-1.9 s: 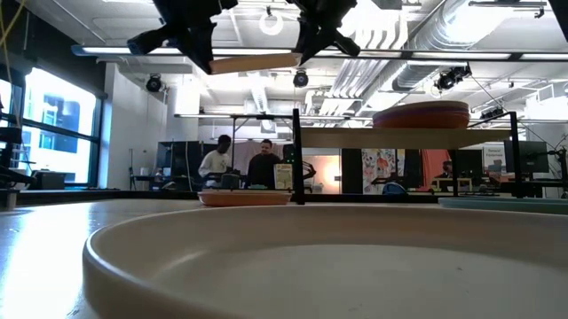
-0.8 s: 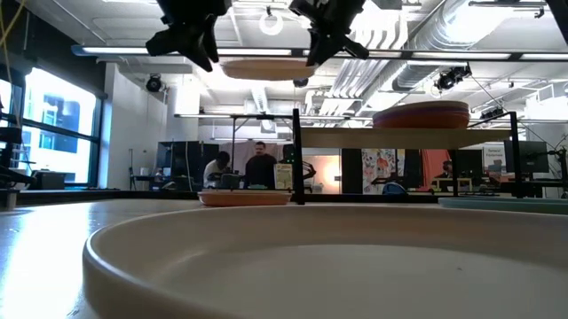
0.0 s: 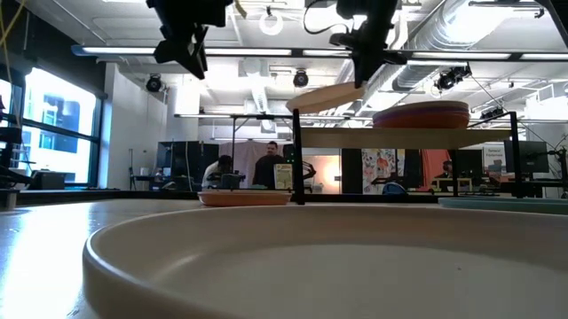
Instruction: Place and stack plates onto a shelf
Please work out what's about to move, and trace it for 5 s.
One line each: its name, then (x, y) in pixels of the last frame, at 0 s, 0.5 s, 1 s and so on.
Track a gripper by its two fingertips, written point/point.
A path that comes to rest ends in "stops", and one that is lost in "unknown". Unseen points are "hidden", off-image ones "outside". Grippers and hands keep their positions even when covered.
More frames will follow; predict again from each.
peach plate: (326, 97) (337, 107) (341, 113) (339, 116) (337, 115) (342, 116) (341, 118) stops
robot's left gripper: (206, 70)/(203, 78) (201, 80)/(199, 86) stops
robot's right gripper: (358, 89)/(358, 89) (367, 95)/(367, 95) (366, 108)/(366, 108) (364, 107)/(364, 107) (360, 114)/(360, 114) (371, 117)/(371, 117) (371, 117)/(371, 117) (367, 117)/(367, 117) (367, 124)/(367, 124) (370, 124)/(370, 124) (369, 124)/(372, 125)

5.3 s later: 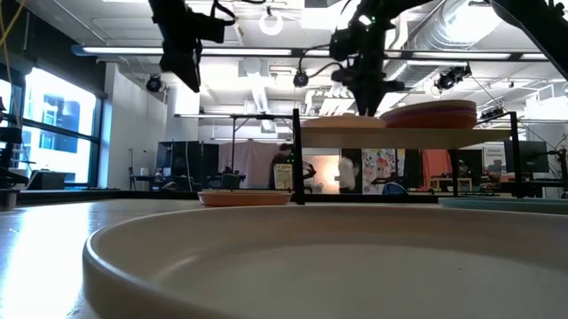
green plate: (518, 207) (518, 207) (518, 207) (518, 207) (518, 207) (518, 207) (523, 207) (528, 200) (499, 159) (428, 87) (372, 54)
robot's left gripper: (199, 86)/(198, 91) (214, 99)/(213, 100) (209, 134)/(207, 135) (186, 138)/(184, 139) stops
robot's right gripper: (364, 119)/(369, 120) (338, 78)/(344, 82) (325, 50)/(329, 56) (374, 82)/(379, 86) (459, 125)/(468, 127) (497, 181)/(508, 181) (510, 221)/(521, 221) (509, 210)/(509, 210) (464, 126)/(464, 126) (424, 29)/(424, 29) (375, 17)/(375, 17)

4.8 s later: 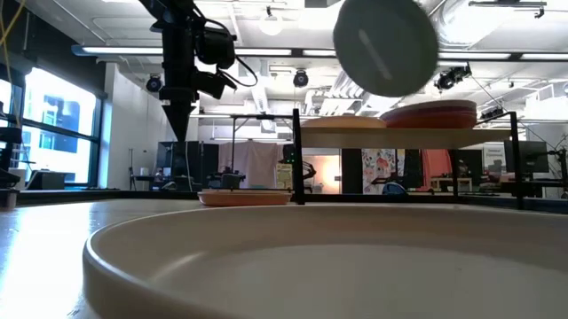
green plate: (386, 44) (351, 67) (342, 97) (343, 107) (343, 114) (343, 118) stops
orange plate: (245, 198) (245, 198) (245, 198) (245, 198) (245, 198) (245, 198) (245, 198) (245, 198) (245, 198) (237, 192) (229, 186)
robot's left gripper: (182, 139)/(181, 141) (186, 139)/(185, 141) (188, 139)/(187, 141) (188, 139)/(187, 141) (188, 139)/(187, 141) (188, 140)/(187, 141) (203, 139)/(201, 138) (208, 163)/(201, 164) (215, 184)/(207, 187) (214, 203)/(206, 207) (206, 204)/(206, 204)
robot's right gripper: (384, 1)/(384, 1) (366, 47)/(366, 47) (359, 87)/(359, 87) (358, 102)/(358, 102) (360, 106)/(360, 106) (365, 104)/(363, 105) (347, 68)/(346, 70) (338, 47)/(338, 50) stops

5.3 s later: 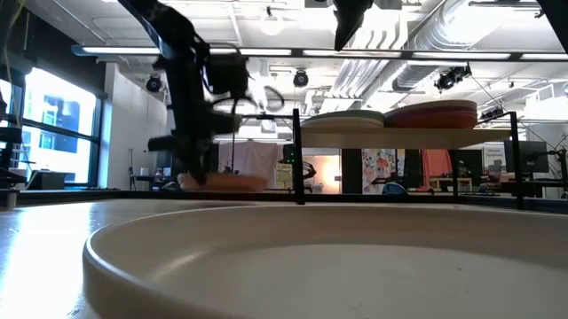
orange plate: (224, 183) (237, 92) (279, 38) (300, 63) (307, 74) (312, 76) (310, 82) (311, 82) (311, 81) (322, 85) (333, 94)
robot's left gripper: (203, 183)/(203, 184) (224, 96)/(224, 96) (268, 58)/(268, 58) (284, 85)/(284, 85) (285, 91)/(285, 91) (283, 95)/(283, 95) (280, 98)/(280, 98) (280, 97)/(280, 98) (280, 94)/(278, 98) (271, 92)/(269, 99) (263, 91)/(262, 98)
robot's right gripper: (339, 48)/(338, 51) (341, 55)/(344, 54) (352, 27)/(357, 26) (348, 25)/(353, 26) (347, 43)/(354, 45) (337, 55)/(346, 59) (338, 72)/(347, 75) (342, 73)/(342, 73) (342, 73)/(342, 73) (348, 78)/(348, 78) (362, 86)/(362, 86)

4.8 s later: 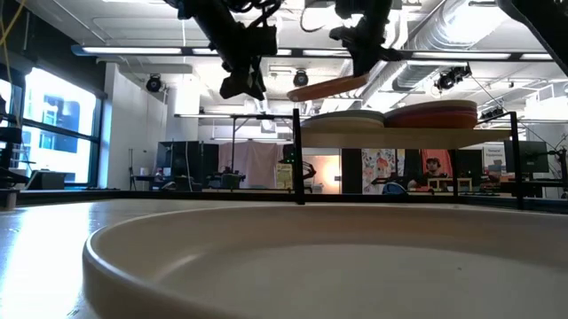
orange plate: (328, 88) (341, 103) (343, 112) stops
robot's left gripper: (264, 91)/(263, 98) (261, 93)/(260, 100) (262, 93)/(260, 100) (261, 93)/(260, 100) (261, 93)/(260, 100) (248, 103)/(247, 110) (242, 107)/(241, 113) stops
robot's right gripper: (357, 83)/(357, 83) (368, 102)/(368, 102) (368, 114)/(368, 114) (363, 113)/(366, 115) (369, 103)/(375, 106) (353, 93)/(360, 98) (350, 83)/(356, 88) (377, 89)/(384, 92) (373, 94)/(379, 98) (372, 100)/(379, 103) (376, 106)/(382, 109)

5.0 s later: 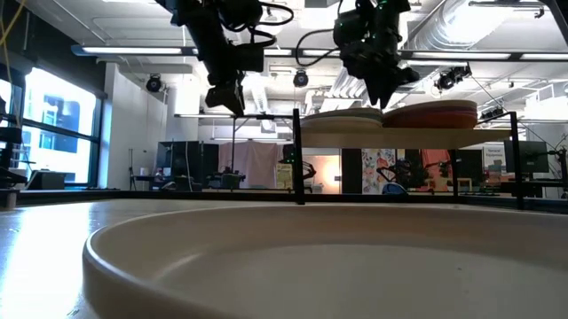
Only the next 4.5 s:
robot's left gripper: (243, 109)/(242, 115) (243, 109)/(242, 115) (243, 109)/(242, 115) (206, 138)/(206, 142) (149, 162)/(146, 166) (143, 142)/(141, 144) (127, 132)/(122, 131) (116, 129)/(110, 127) (114, 128)/(108, 126) (108, 129)/(101, 127)
robot's right gripper: (376, 106)/(382, 109) (373, 109)/(377, 110) (368, 97)/(372, 99) (368, 55)/(371, 60) (370, 14)/(373, 21) (385, 3)/(389, 12) (421, 56)/(425, 65) (433, 136)/(436, 140) (410, 153)/(414, 155) (429, 192)/(433, 192)

